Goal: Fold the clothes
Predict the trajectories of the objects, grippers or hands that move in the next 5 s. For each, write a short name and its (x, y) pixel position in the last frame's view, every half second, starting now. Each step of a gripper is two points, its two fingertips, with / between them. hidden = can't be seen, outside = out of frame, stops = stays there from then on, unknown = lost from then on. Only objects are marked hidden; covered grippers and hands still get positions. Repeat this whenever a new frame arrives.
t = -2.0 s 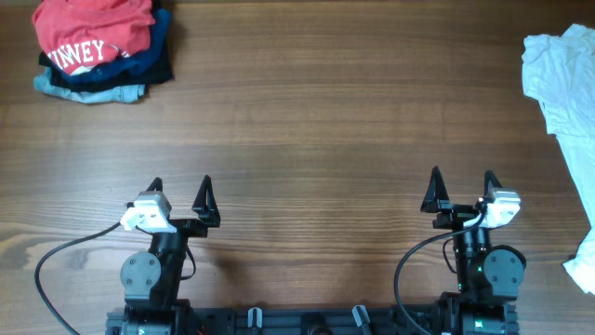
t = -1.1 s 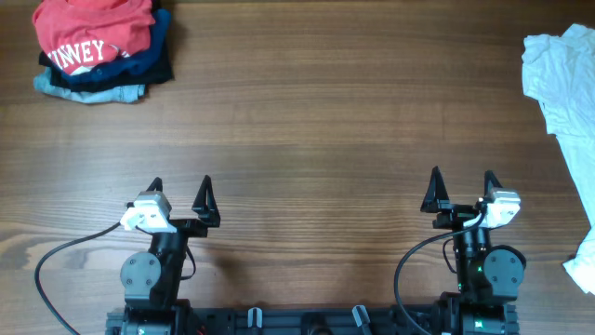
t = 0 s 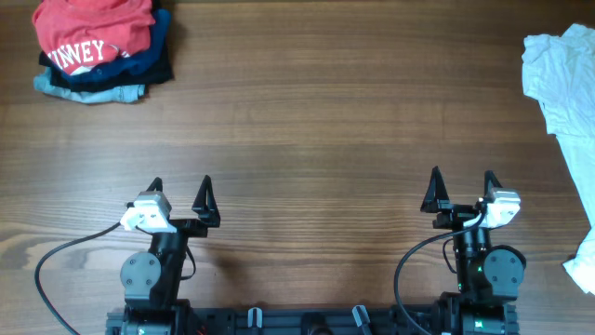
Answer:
robot's right gripper: (437, 169)/(485, 171) (437, 169)/(485, 171) (437, 169)/(485, 171) (437, 169)/(485, 171) (437, 169)/(485, 171) (436, 169)/(485, 171) (438, 166)/(446, 168) (488, 52)/(527, 83) (528, 80)/(574, 88) (520, 82)/(557, 89) (524, 81)/(542, 85)

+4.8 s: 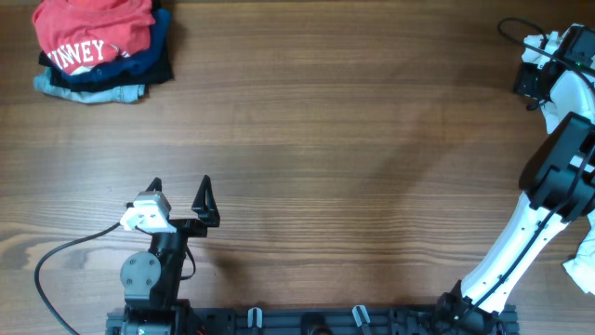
white t-shirt: (571, 126) (571, 126) (551, 129) (542, 131) (538, 133) (520, 133) (452, 120) (363, 108) (372, 121) stops
robot's left gripper: (160, 180)/(207, 179) (160, 180)/(207, 179) (160, 180)/(207, 179) (160, 180)/(207, 179) (160, 180)/(207, 179) (160, 180)/(207, 179) (160, 180)/(207, 179) (160, 180)/(207, 179) (160, 180)/(207, 179) (185, 172)/(229, 186) (218, 121)/(268, 132)
robot's right gripper: (521, 80)/(549, 85) (533, 84)/(533, 84) (502, 7)/(502, 7) (429, 20)/(463, 26) (432, 88)/(459, 89) (453, 94)/(453, 94) (316, 62)/(316, 62) outside (380, 64)/(425, 74) (382, 104)/(424, 116) (395, 103)/(446, 121)

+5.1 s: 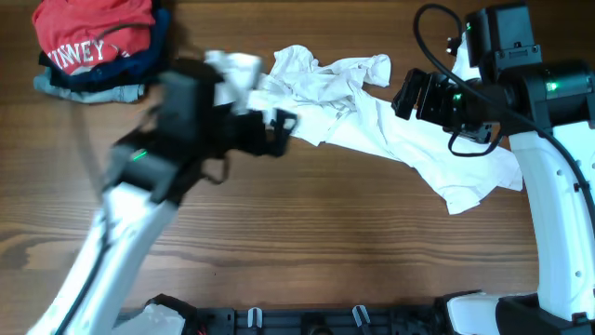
white t-shirt: (374, 124) (374, 124) (374, 124) (374, 124) (374, 124) (370, 123) (354, 122) (335, 121) stops
robot's left gripper: (253, 108)/(301, 124) (303, 113)/(341, 110) (320, 107)/(356, 107) (316, 107)/(344, 107) (317, 107)/(342, 109) (325, 108)/(325, 108) (295, 101)/(295, 101) (285, 110)/(285, 110) (282, 115)/(282, 115) stops
robot's right gripper: (395, 103)/(446, 120) (402, 101)/(452, 120) (402, 102)/(453, 119) (402, 102)/(453, 119) (401, 102)/(453, 118) (402, 102)/(453, 118) (380, 130)/(423, 146) (355, 179)/(389, 201) (390, 180)/(421, 209) (401, 185)/(430, 208) (417, 200)/(417, 200)

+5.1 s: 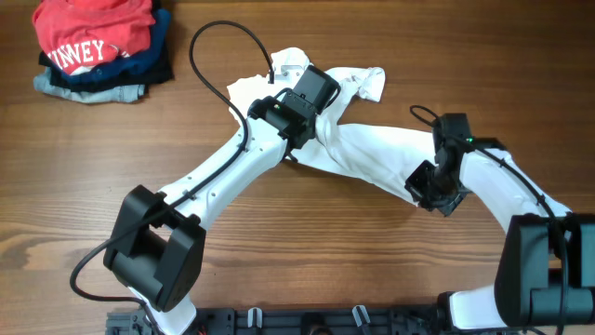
white t-shirt: (338, 126) (356, 121) (349, 124) (348, 124) (347, 124) (347, 125) (346, 128) (346, 129) (345, 129) (341, 131) (325, 139)
robot's left gripper: (282, 115)/(282, 115) (282, 115)/(282, 115) (286, 121)/(286, 121) (287, 120)/(287, 120) (287, 120)/(287, 120) (282, 125)/(285, 125) (274, 132)/(289, 132) (288, 163)/(300, 159) (280, 156)/(286, 153) (256, 147)/(256, 147) (207, 169)/(207, 169)
robot's right gripper: (418, 201)/(419, 201) (466, 79)/(473, 88) (431, 125)/(461, 152) (428, 149)/(451, 167) (439, 159)/(443, 162) (449, 161)/(449, 161) (466, 154)/(467, 155) (466, 154)/(467, 154) (467, 152)/(467, 152) (469, 147)/(470, 147) (444, 138)/(481, 167)

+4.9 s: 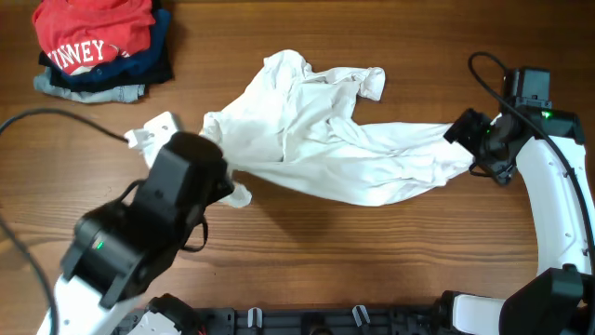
white t-shirt: (327, 139) (316, 142) (316, 142) (316, 142) (322, 147) (340, 168) (354, 183) (367, 175) (347, 139) (365, 36) (324, 84)
robot's left gripper: (212, 164)/(212, 164) (217, 171)/(217, 171) (214, 170)/(215, 170) (214, 170)/(214, 169) (212, 167)/(212, 167) (193, 181)/(193, 181) (164, 158)/(164, 158) (222, 112)/(222, 112) (207, 26)/(207, 26) outside (213, 118)/(213, 118)
robot's right gripper: (451, 137)/(486, 166) (408, 148)/(439, 165) (401, 166)/(424, 179) (407, 166)/(419, 174) (425, 169)/(425, 169) (471, 149)/(472, 149) (530, 106)/(531, 106) (523, 92)/(523, 92) outside outside (456, 116)/(457, 117)

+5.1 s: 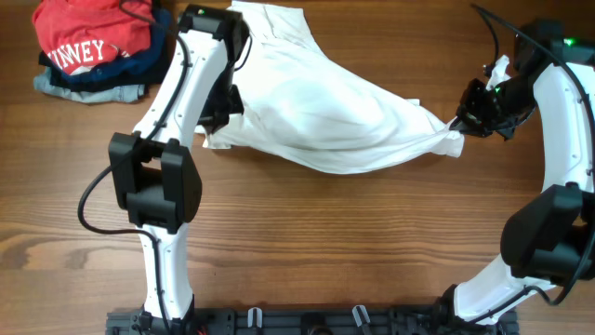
white t-shirt: (311, 101) (297, 115) (297, 115) (297, 115) (297, 116) (297, 116) (297, 116) (278, 131) (252, 149) stops
robot's left gripper: (210, 131)/(210, 131) (185, 165)/(195, 162) (211, 152)/(212, 151) (197, 163)/(197, 163) (186, 163)/(186, 163) (165, 164)/(165, 164) (212, 165)/(212, 165) (177, 182)/(177, 182) (127, 216)/(127, 216) (148, 205)/(178, 179) (151, 203)/(180, 179)
robot's right gripper: (453, 128)/(453, 128) (449, 121)/(475, 135) (429, 118)/(432, 120) (400, 184)/(400, 184) (418, 180)/(418, 180) (425, 165)/(429, 168) (419, 174)/(420, 174) (422, 191)/(422, 192) (429, 194)/(430, 195) (402, 131)/(423, 141) (410, 152)/(410, 152)

